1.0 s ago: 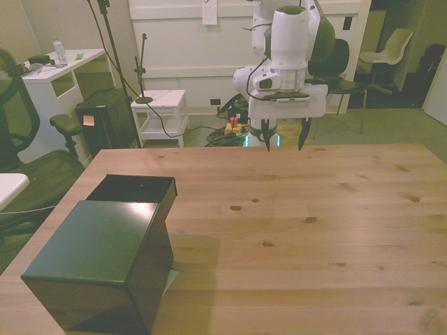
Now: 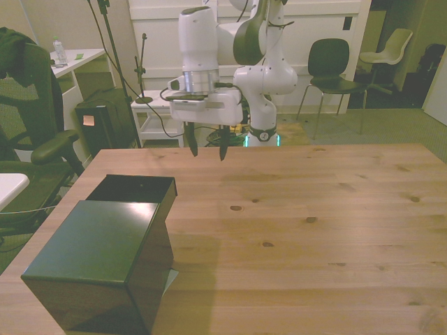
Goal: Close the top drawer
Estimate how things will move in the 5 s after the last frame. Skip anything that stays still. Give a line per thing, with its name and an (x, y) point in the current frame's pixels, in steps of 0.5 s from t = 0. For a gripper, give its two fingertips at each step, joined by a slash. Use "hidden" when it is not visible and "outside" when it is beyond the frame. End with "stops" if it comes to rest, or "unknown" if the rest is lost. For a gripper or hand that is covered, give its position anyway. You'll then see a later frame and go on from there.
black top drawer: (133, 197) (133, 197) (133, 197) (133, 197) (133, 197) (132, 198) (126, 205) (119, 217) hidden hidden hidden
gripper: (198, 154)/(223, 157) (157, 166)/(181, 173) (153, 177)/(180, 185) (155, 180)/(178, 187) (164, 183)/(174, 186) (164, 188)/(164, 188) (149, 189)/(149, 189) (140, 199)/(140, 199) (134, 206)/(134, 206) (142, 200)/(142, 200) (182, 156)/(182, 156)

